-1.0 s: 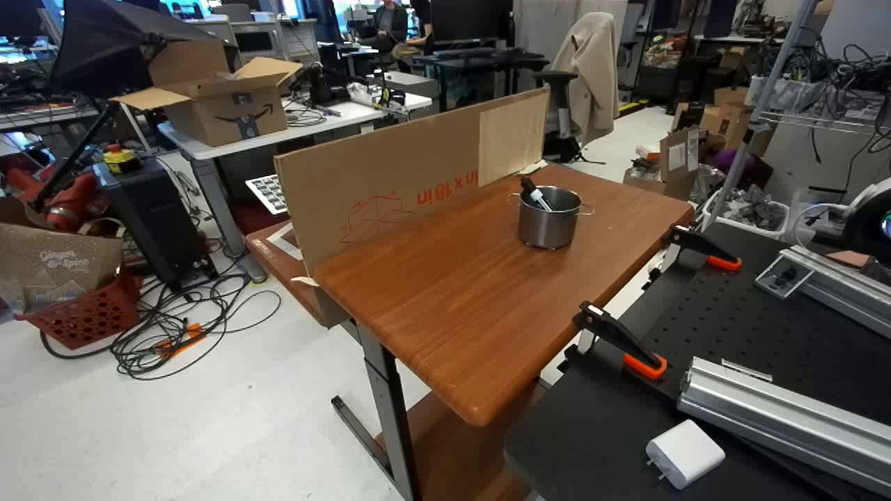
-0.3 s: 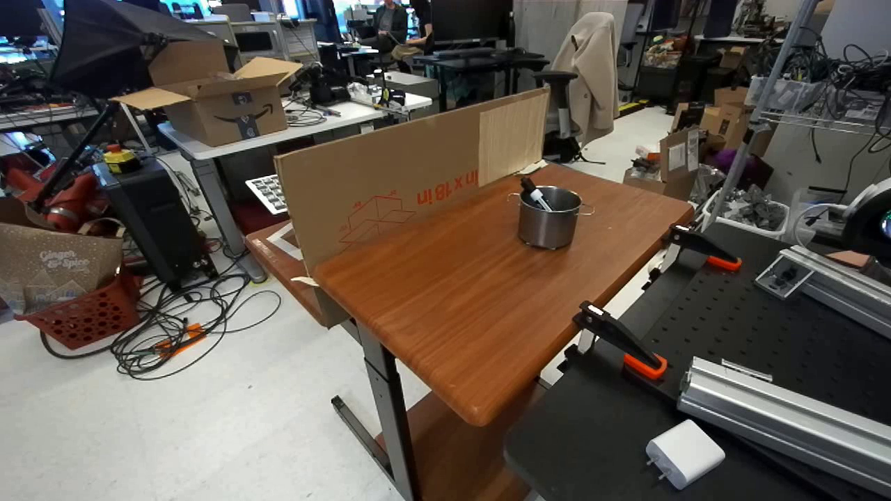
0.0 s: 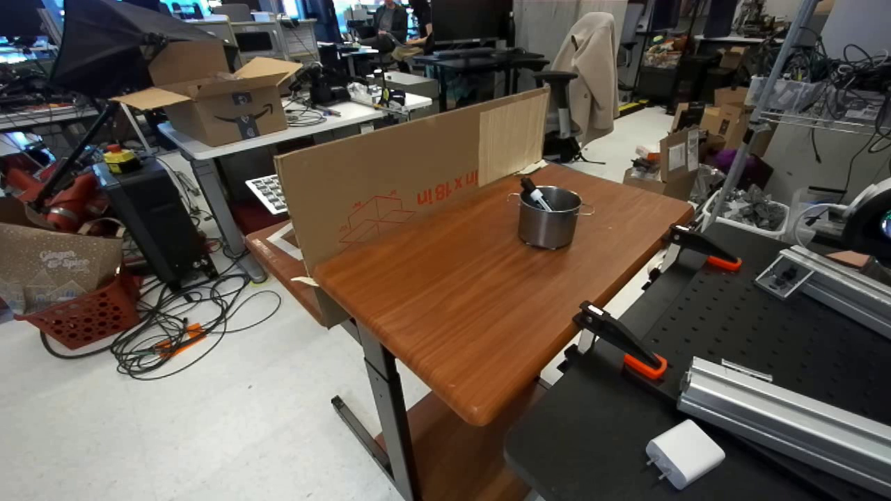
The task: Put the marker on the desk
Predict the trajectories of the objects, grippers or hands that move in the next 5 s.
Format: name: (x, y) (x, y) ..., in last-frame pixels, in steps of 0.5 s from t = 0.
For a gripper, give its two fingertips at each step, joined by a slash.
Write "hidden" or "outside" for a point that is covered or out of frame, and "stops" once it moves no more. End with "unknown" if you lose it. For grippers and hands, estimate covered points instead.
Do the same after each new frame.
gripper: (718, 34)/(670, 27) (718, 34)/(670, 27) (718, 34)/(670, 27) (673, 61)/(625, 59) (609, 109)/(565, 116) (575, 142)/(534, 153) (568, 158)/(531, 171) (563, 166)/(528, 180) (553, 175)/(524, 189) (540, 185)/(531, 190) (543, 173)/(536, 176)

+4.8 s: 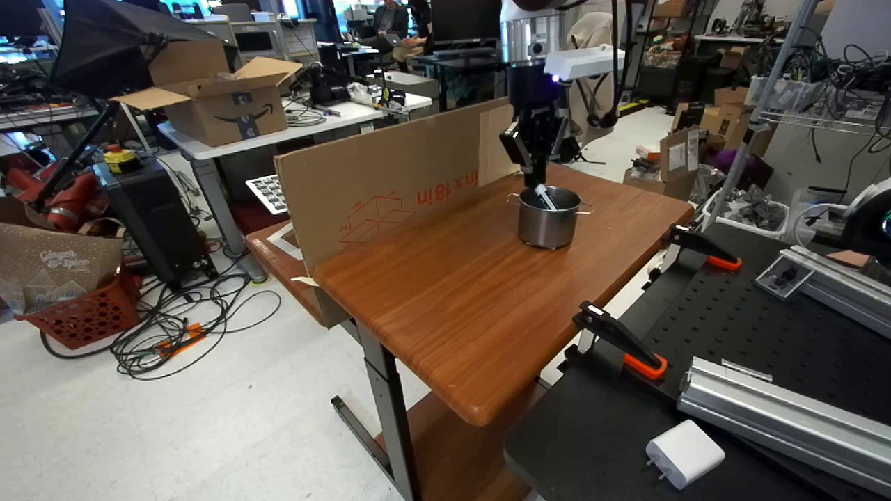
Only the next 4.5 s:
white marker with black cap: (548, 203) (558, 170) (572, 127) (571, 145) (569, 162) (566, 177) (563, 185) stops
gripper: (539, 183)/(533, 186) (549, 147)/(542, 148) (569, 101)/(562, 100) (570, 118)/(563, 116) (568, 142)/(560, 141) (565, 161)/(558, 160) (561, 174)/(553, 173) (560, 187)/(552, 186) (564, 184)/(544, 183) (572, 179)/(533, 176)

